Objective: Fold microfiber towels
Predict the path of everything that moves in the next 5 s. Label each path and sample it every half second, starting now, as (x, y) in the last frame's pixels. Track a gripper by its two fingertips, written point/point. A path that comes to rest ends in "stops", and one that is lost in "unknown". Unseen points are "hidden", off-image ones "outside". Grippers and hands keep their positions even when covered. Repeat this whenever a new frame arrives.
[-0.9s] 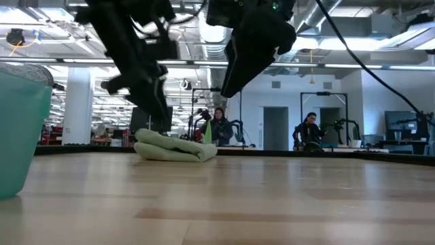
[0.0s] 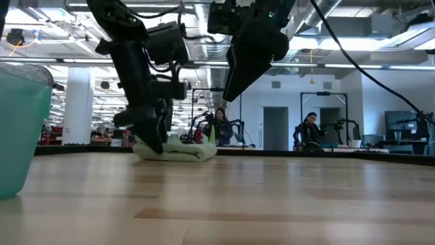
light green microfiber towel: (174, 150) (173, 149) (172, 149) (126, 131) (81, 114) (36, 106) (12, 85) (7, 78) (6, 76) stops
robot's left gripper: (167, 146)/(163, 151) (163, 156)/(159, 163) (154, 162)/(154, 163) (133, 130)/(133, 130) (69, 75)/(69, 75) outside outside stops
robot's right gripper: (229, 100)/(225, 99) (231, 101)/(227, 100) (231, 101)/(227, 100) (242, 104)/(238, 102) (243, 64)/(241, 68) (243, 18)/(246, 30) (244, 9)/(247, 23) (246, 3)/(247, 18) outside/(250, 4) outside outside

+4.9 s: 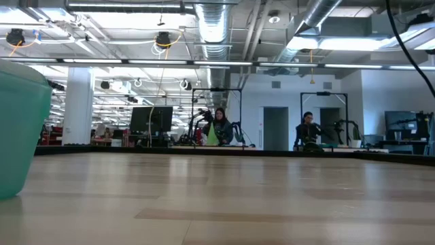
robot's left gripper: outside outside outside (91, 7)/(91, 7) (88, 17)/(88, 17) (96, 35)/(96, 35) (98, 61)/(98, 61) stops
robot's right gripper: outside outside outside outside (342, 19)/(340, 20) (346, 40)/(344, 41) (346, 45)/(344, 46) (343, 54)/(342, 55) (344, 74)/(342, 75) stops

